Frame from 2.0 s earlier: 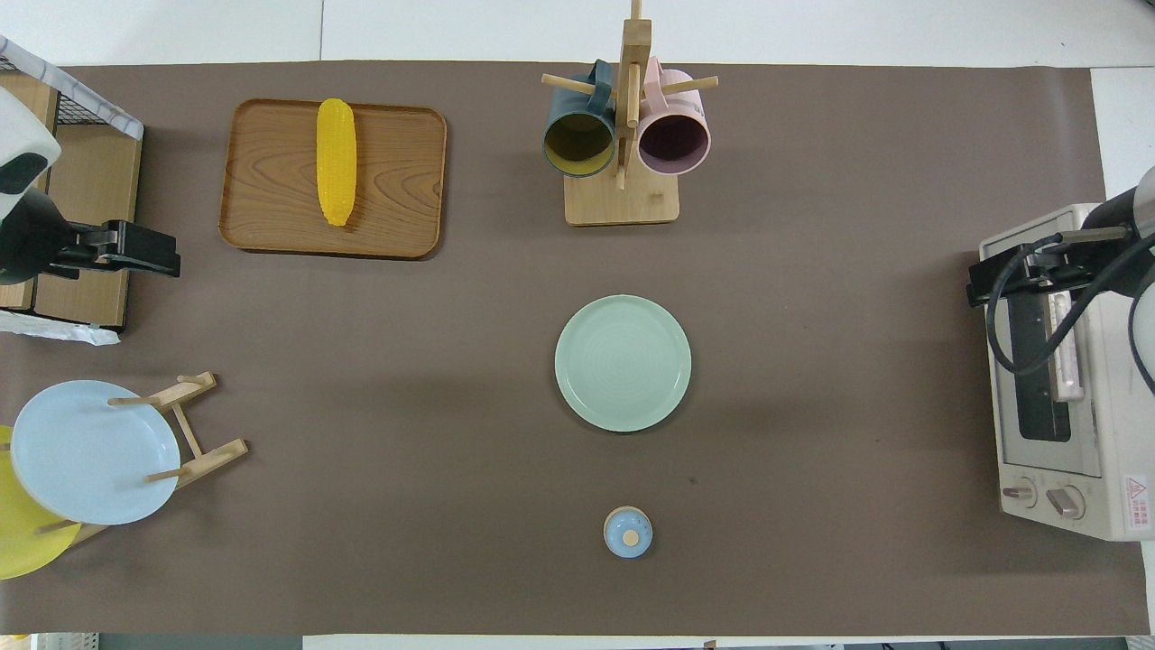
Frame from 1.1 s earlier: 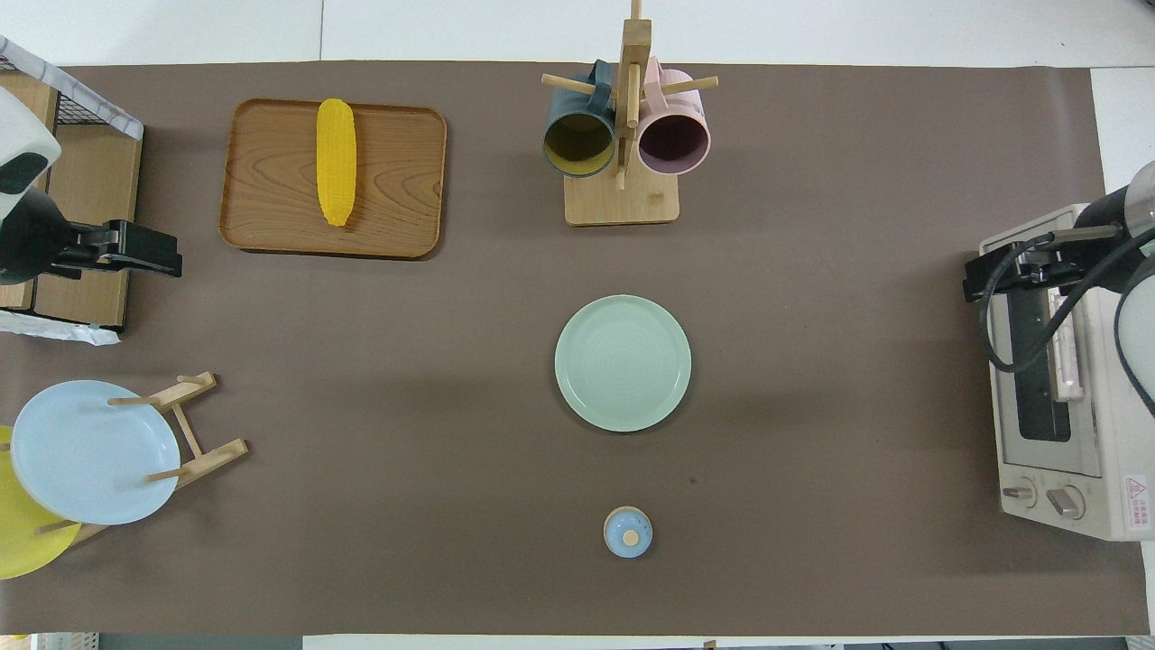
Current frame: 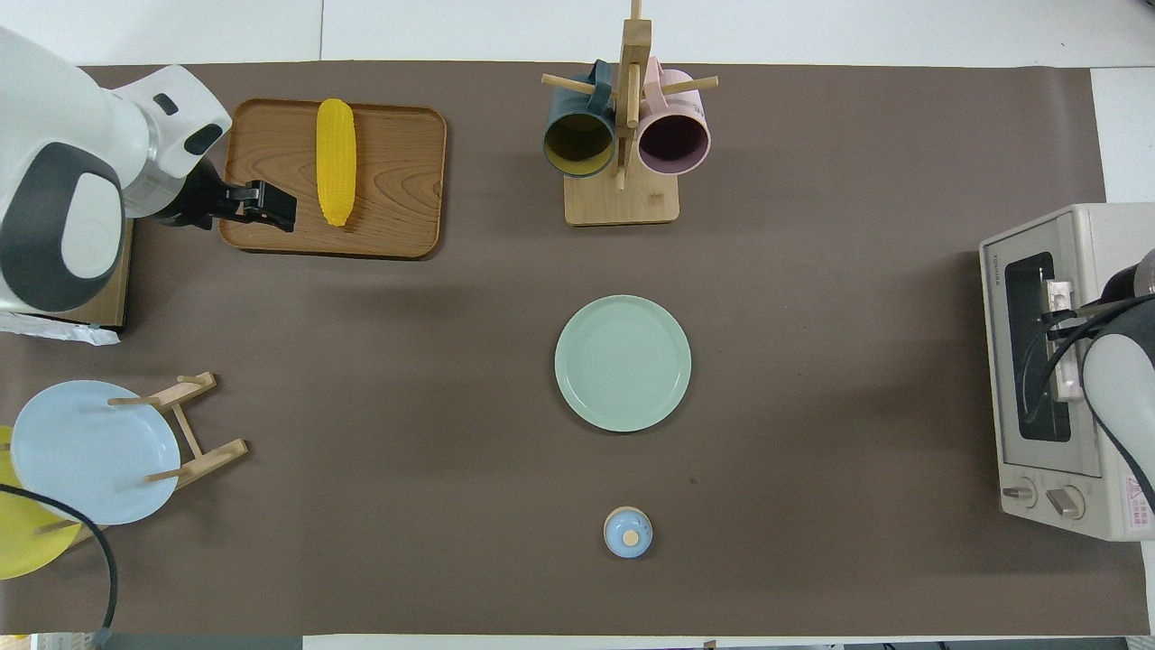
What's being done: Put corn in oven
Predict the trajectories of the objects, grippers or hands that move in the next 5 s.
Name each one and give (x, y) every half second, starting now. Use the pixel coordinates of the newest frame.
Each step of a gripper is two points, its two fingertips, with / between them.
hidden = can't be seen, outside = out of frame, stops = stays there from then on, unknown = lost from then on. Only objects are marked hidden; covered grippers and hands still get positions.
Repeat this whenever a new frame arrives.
yellow corn cob: (336, 162) (336, 162) (336, 162) (334, 162) (330, 163) (351, 188) (405, 242) (511, 322) (586, 362) (607, 365) (611, 363)
toaster oven door with glass window: (1039, 345) (1039, 345) (1039, 345) (1036, 345) (1039, 345) (1039, 345) (1039, 345) (1039, 345) (1019, 346) (986, 349) (958, 351)
robot's left gripper: (285, 218)/(210, 217) (339, 165)/(275, 164) (350, 153)/(289, 149) (360, 151)/(301, 147) (350, 148)/(315, 146) (336, 143)/(298, 142) (404, 199)/(360, 199) (542, 304)/(499, 303) (611, 339)/(570, 338) (624, 340)/(585, 338) (626, 337)/(588, 336)
robot's right gripper: (1068, 331)/(1067, 331) (1065, 335)/(1064, 335) (1060, 336)/(1060, 336) (990, 324)/(990, 325) (996, 326)/(995, 326) (1050, 330)/(1049, 330) (1069, 336)/(1068, 336) (1068, 339)/(1068, 339) (1032, 340)/(1031, 340) (958, 343)/(957, 343) (902, 344)/(902, 344)

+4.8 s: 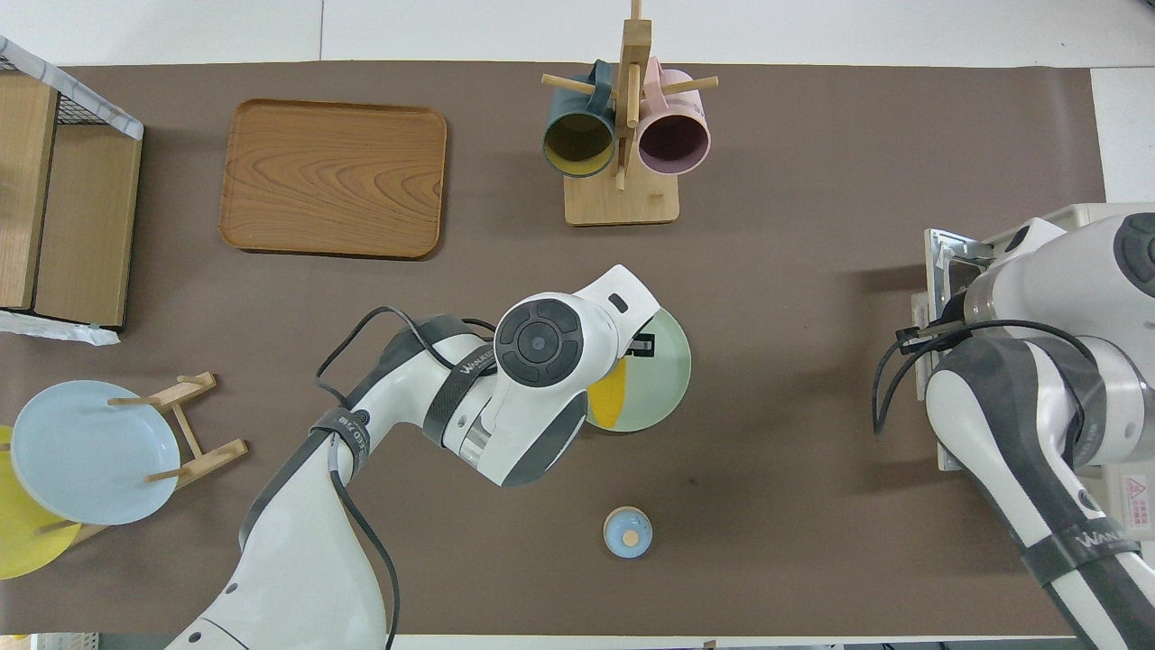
yellow corn cob: (610, 363) (612, 363) (615, 363) (615, 363) (615, 363) (615, 363) (615, 363) (622, 365) (662, 357) (767, 340) hidden
pale green plate: (623, 363) (623, 363) (623, 363) (623, 363) (623, 363) (623, 363) (623, 363) (626, 364) (655, 356) (751, 341) hidden
toaster oven door with glass window: (965, 350) (944, 352) stops
robot's left gripper: (626, 337)/(588, 336) (631, 337)/(580, 336) (587, 303)/(520, 306) (448, 265)/(371, 270) (290, 262)/(206, 257) (173, 274)/(83, 263) (147, 276)/(55, 266) (137, 283)/(42, 274) (124, 276)/(27, 274) stops
robot's right gripper: (921, 344)/(920, 344) (878, 347)/(877, 347) (873, 347)/(872, 347) (827, 351)/(827, 351) (666, 370)/(641, 371) (567, 369)/(535, 372) (571, 367)/(540, 370) (564, 375)/(559, 375) (586, 368)/(584, 368) (680, 352)/(678, 353) (818, 345)/(816, 345)

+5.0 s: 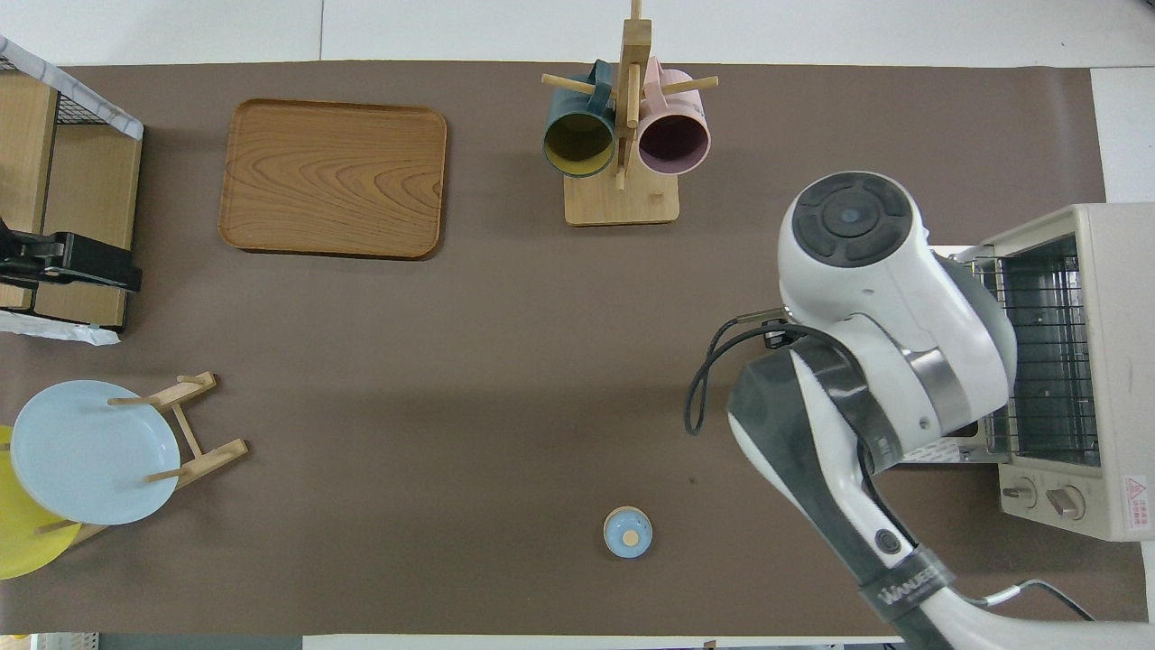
toaster oven door with glass window: (937, 354) (937, 354) (937, 354) (937, 354) (937, 354) (937, 354) (937, 354) (937, 354) (937, 354) (940, 353) (971, 350)
robot's right gripper: (830, 343)/(828, 343) (925, 324)/(924, 325) (965, 335)/(963, 335) (968, 347)/(967, 347) (969, 353)/(959, 354) (965, 348)/(948, 350) (889, 367)/(888, 367) (847, 392)/(847, 392) (861, 405)/(860, 405) (871, 407)/(871, 407) (924, 388)/(923, 388)

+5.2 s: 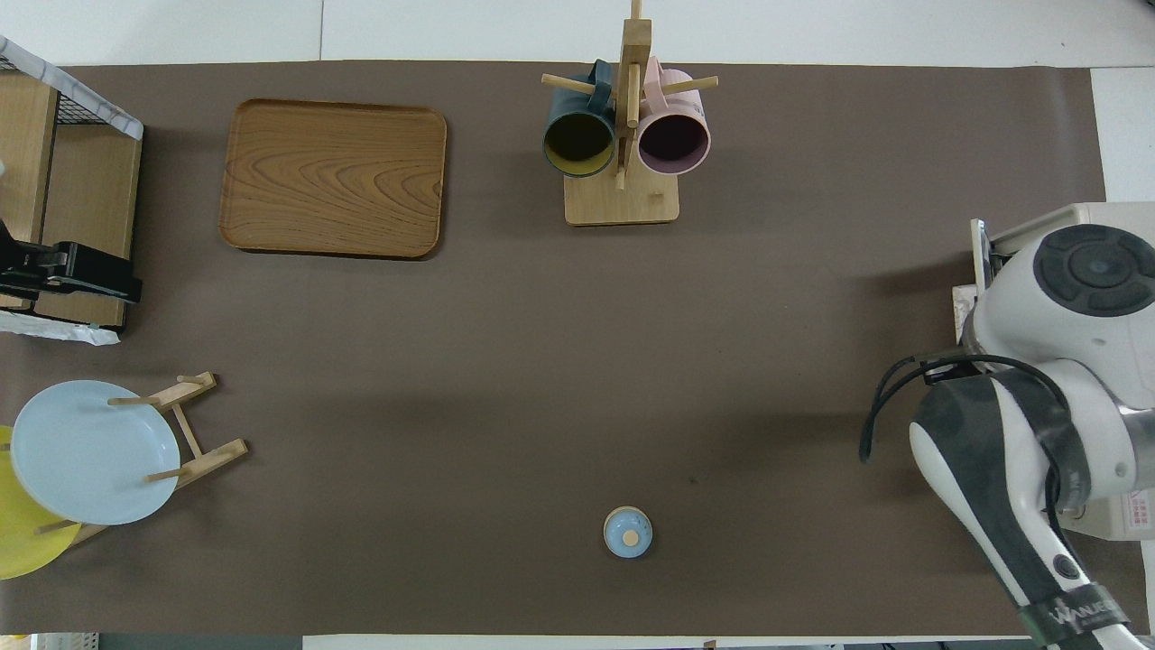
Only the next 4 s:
toaster oven door with glass window: (991, 348) (1036, 345) stops
robot's right gripper: (966, 380)/(965, 380) (1085, 365)/(1084, 365) (1067, 333)/(1066, 333) (1021, 311)/(1020, 311) (1012, 307)/(982, 313) (1056, 291)/(958, 307) (1070, 293)/(969, 306) (1089, 301)/(988, 310) (1097, 301)/(997, 306)

